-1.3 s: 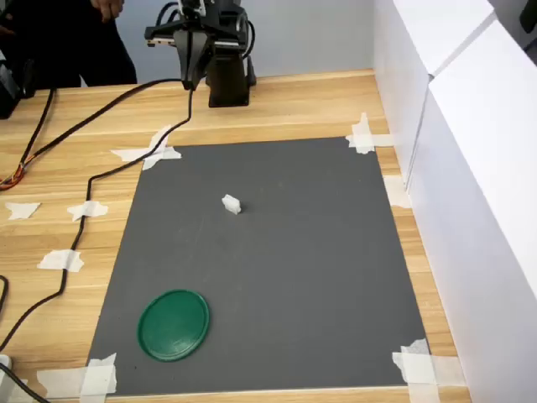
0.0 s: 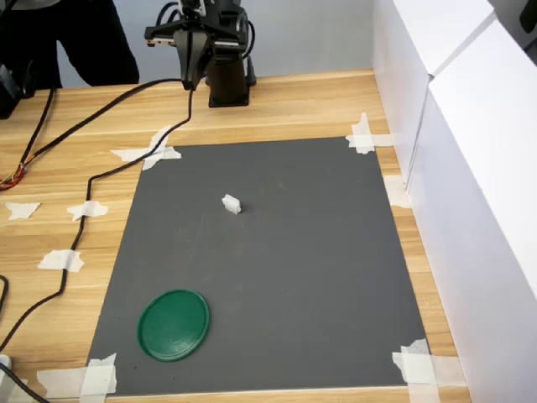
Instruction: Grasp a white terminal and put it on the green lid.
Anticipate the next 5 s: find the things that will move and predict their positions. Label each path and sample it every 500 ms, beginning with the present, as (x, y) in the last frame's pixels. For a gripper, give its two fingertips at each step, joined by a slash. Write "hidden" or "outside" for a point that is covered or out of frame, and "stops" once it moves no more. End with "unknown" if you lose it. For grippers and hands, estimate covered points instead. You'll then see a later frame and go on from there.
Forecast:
black robot gripper: (186, 90)/(192, 90) (186, 89)/(192, 89) (187, 86)/(193, 86) (185, 88)/(192, 87) (185, 122)/(224, 115) (169, 156)/(216, 148) (186, 172)/(233, 162) (201, 190)/(246, 178) (205, 204)/(248, 194) (211, 210)/(249, 201) (217, 211)/(245, 204)

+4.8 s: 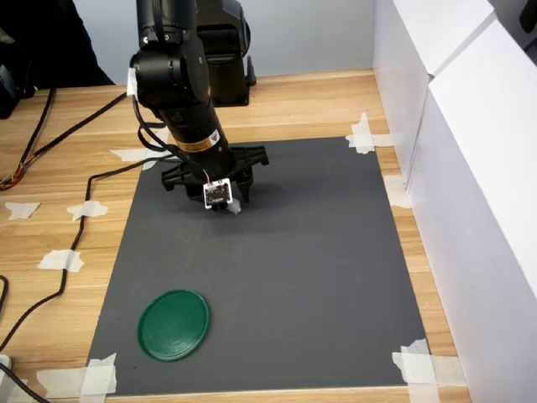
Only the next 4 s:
white terminal: (232, 204) (232, 204) (218, 211) (173, 276) (165, 299) (165, 311) (165, 316) stops
black robot gripper: (215, 211)/(248, 202) (221, 211)/(241, 206) (207, 217)/(229, 211) (159, 287)/(185, 280) (145, 310)/(180, 302) (139, 323)/(184, 313) (119, 320)/(175, 309) (117, 201)/(130, 200) (161, 95)/(169, 95)

